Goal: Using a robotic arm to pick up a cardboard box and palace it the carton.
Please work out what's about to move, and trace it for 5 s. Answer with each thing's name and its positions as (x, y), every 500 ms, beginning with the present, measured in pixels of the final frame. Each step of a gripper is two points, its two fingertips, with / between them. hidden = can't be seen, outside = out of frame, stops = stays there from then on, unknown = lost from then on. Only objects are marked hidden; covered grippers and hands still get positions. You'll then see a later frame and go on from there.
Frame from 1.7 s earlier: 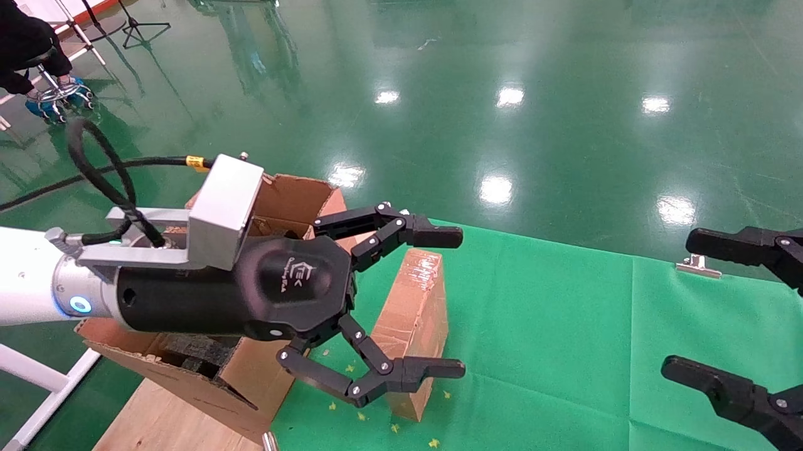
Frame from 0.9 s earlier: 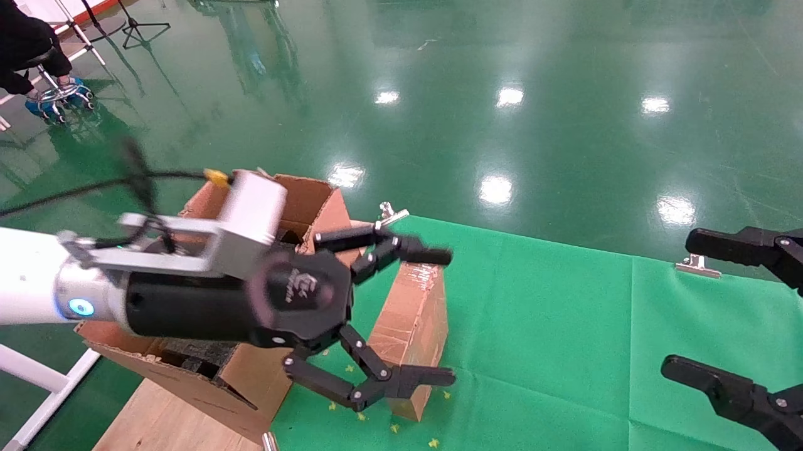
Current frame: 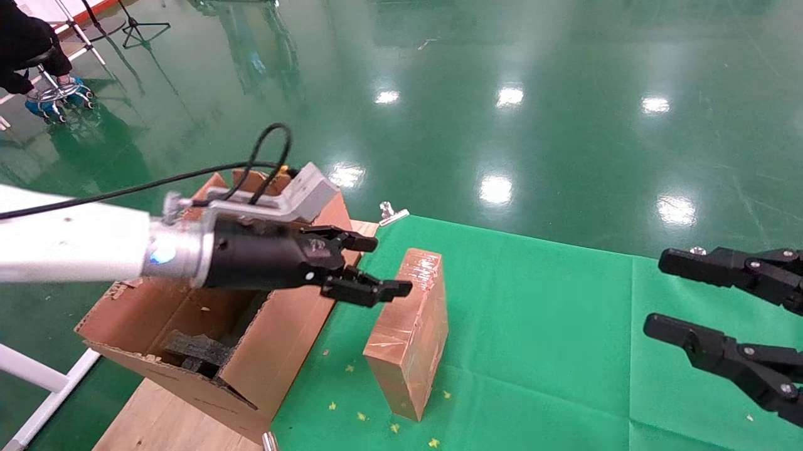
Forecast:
small taped cardboard box: (409, 333) (409, 333) (408, 333) (406, 333) (403, 333) (391, 264) (332, 204) (208, 225) (166, 251) (180, 281) (192, 304)
robot's left gripper: (414, 294)/(391, 252) (439, 296)/(412, 256) (438, 317)/(411, 275) (435, 319)/(407, 278) (434, 317)/(410, 281) (430, 280)/(415, 259) (326, 115)/(316, 104) (203, 172)/(192, 164) (187, 228)/(177, 222) (203, 271)/(196, 266) (207, 287)/(200, 284)
robot's right gripper: (788, 369)/(802, 292) (779, 339)/(784, 312) (779, 328)/(780, 321) (779, 328)/(781, 321) (779, 341)/(786, 309) (790, 373)/outside outside outside stops

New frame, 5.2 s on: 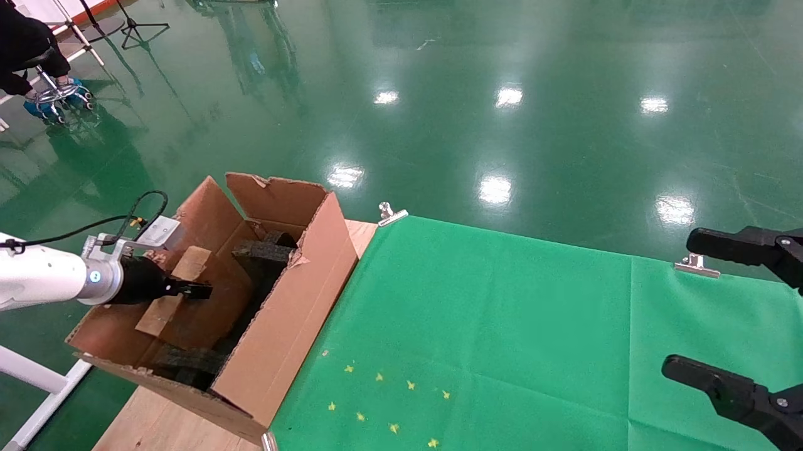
small taped cardboard box: (193, 302) (218, 314) (228, 318) (228, 318) (228, 318) (228, 318) (228, 318) hidden hidden hidden hidden
robot's left gripper: (208, 288)/(199, 284) (215, 282)/(195, 272) (239, 225)/(209, 210) (261, 213)/(230, 192) (320, 225)/(295, 196) (378, 247)/(358, 204) (428, 290)/(417, 221) (458, 362)/(459, 250) (459, 366)/(460, 251) (458, 359)/(458, 248) (457, 357)/(457, 248)

